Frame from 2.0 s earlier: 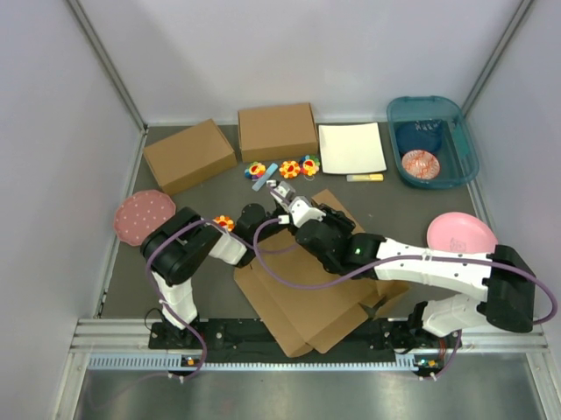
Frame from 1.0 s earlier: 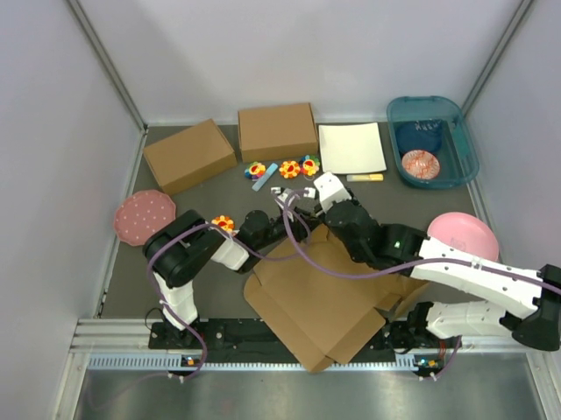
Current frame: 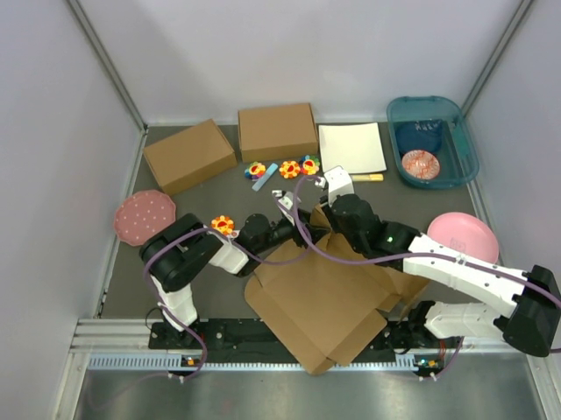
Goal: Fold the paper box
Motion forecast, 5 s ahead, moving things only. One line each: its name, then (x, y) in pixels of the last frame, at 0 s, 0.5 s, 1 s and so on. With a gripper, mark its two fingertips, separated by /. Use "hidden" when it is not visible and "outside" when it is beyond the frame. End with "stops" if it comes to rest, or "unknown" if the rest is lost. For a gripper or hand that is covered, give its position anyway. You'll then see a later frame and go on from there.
robot's left gripper: (320, 216)/(330, 228) (322, 219)/(325, 222) (324, 219)/(327, 222) (325, 220)/(327, 222) (325, 220)/(329, 225) (325, 218)/(336, 231) (325, 216)/(336, 229) (320, 214)/(332, 230) (317, 212)/(327, 226) (304, 218)/(314, 231) (307, 215)/(317, 228)
robot's right gripper: (331, 208)/(339, 204) (332, 211)/(342, 206) (330, 220)/(345, 210) (342, 222)/(352, 213) (352, 215)/(353, 214) (350, 214)/(350, 213) (347, 214)/(347, 214) (344, 216)/(344, 216) stops

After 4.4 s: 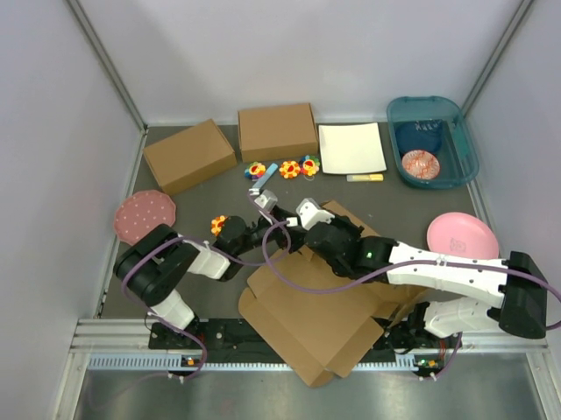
brown cardboard box with flaps: (332, 293) (332, 293) (332, 293) (329, 293) (325, 293) (324, 293) (323, 287) (312, 279) (314, 264) (316, 264) (316, 270)
robot's left gripper: (306, 218)/(316, 231) (306, 215)/(316, 228) (310, 219)/(320, 231) (321, 220)/(321, 220) (325, 216)/(328, 221) (328, 217)/(328, 217) (315, 213)/(315, 213) (289, 205)/(289, 205) (259, 206)/(259, 206) (258, 212)/(258, 212) (268, 207)/(268, 207)
robot's right gripper: (344, 217)/(344, 217) (343, 219)/(343, 219) (342, 220)/(342, 220) (341, 220)/(341, 220) (339, 221)/(339, 221) (335, 225)/(339, 220) (314, 230)/(335, 209) (339, 202)/(372, 189) (359, 209)/(392, 205) (368, 216)/(394, 216) (372, 218)/(395, 218)

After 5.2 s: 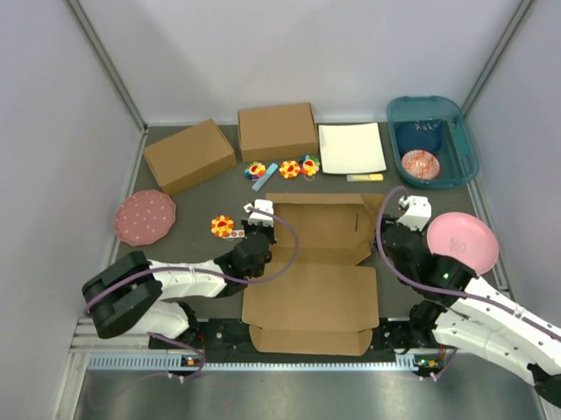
robot's right gripper: (378, 228)/(398, 230) (382, 233)/(394, 236) (377, 236)/(377, 236) (364, 237)/(364, 237) (351, 239)/(357, 239) (352, 238)/(371, 236) (389, 213)/(403, 215) (365, 229)/(383, 230) (350, 223)/(371, 222) (352, 225)/(359, 224) (361, 225)/(365, 225)

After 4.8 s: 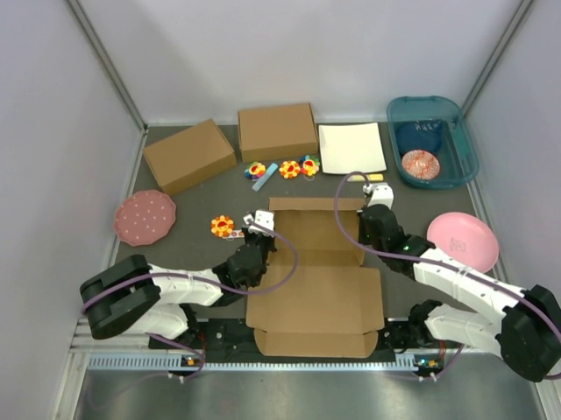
brown cardboard box with flaps: (316, 277) (316, 279) (317, 275) (318, 265) (319, 257) stops
robot's left gripper: (270, 217)/(270, 217) (270, 218)/(270, 218) (271, 217)/(271, 217) (273, 201)/(276, 202) (271, 206)/(271, 206) (270, 207)/(270, 207) (269, 208)/(269, 208) (268, 211)/(270, 212) (259, 209)/(289, 221) (249, 184)/(276, 189) (268, 196)/(282, 199)
robot's right gripper: (362, 224)/(362, 224) (358, 231)/(367, 230) (363, 235)/(363, 235) (367, 215)/(367, 215) (355, 218)/(370, 219) (356, 221)/(380, 221) (360, 193)/(385, 196) (352, 198)/(370, 201) stops

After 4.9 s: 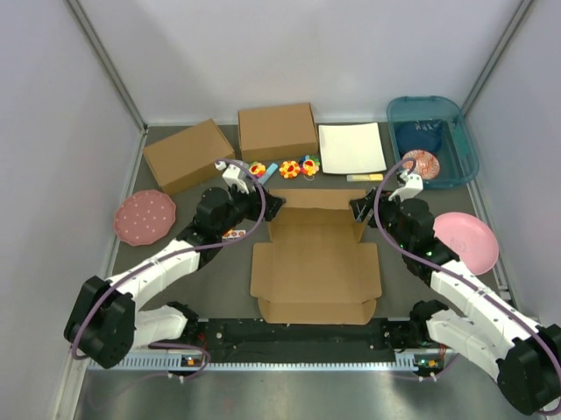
robot's left gripper: (267, 196)/(284, 199) (272, 195)/(280, 196) (275, 196)/(281, 197) (276, 202)/(281, 203) (277, 202)/(282, 203) (278, 202)/(283, 203) (277, 203)/(284, 204) (267, 206)/(285, 207) (257, 190)/(280, 190) (214, 209)/(236, 205) (205, 220)/(227, 215)
robot's right gripper: (353, 200)/(370, 202) (354, 202)/(373, 204) (355, 202)/(373, 204) (361, 208)/(373, 211) (365, 209)/(373, 214) (365, 208)/(374, 213) (366, 209)/(377, 217) (372, 200)/(394, 206) (373, 183)/(399, 184) (316, 212)/(332, 192) (317, 215)/(328, 196)

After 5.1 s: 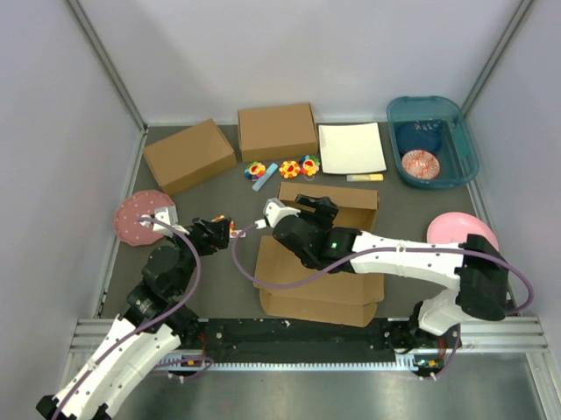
brown cardboard box with flaps: (322, 255) (323, 254) (323, 252) (320, 224) (320, 184) (321, 196) (317, 211) (316, 214) (316, 214) (318, 212) (333, 198)
robot's left gripper: (206, 222)/(228, 218) (205, 224)/(227, 219) (205, 224)/(227, 219) (202, 218)/(224, 213) (187, 202)/(210, 198) (197, 204)/(218, 201) (222, 222)/(242, 219) (237, 235)/(257, 232) (263, 257)/(281, 257) (272, 258)/(289, 257) (276, 238)/(294, 235)
robot's right gripper: (316, 217)/(326, 198) (326, 203)/(330, 194) (332, 190)/(332, 190) (338, 173)/(338, 173) (394, 160)/(394, 160) (378, 214)/(378, 214) (362, 248)/(366, 254) (376, 221)/(396, 234) (381, 205)/(402, 213) (376, 210)/(395, 218) (371, 234)/(389, 243)

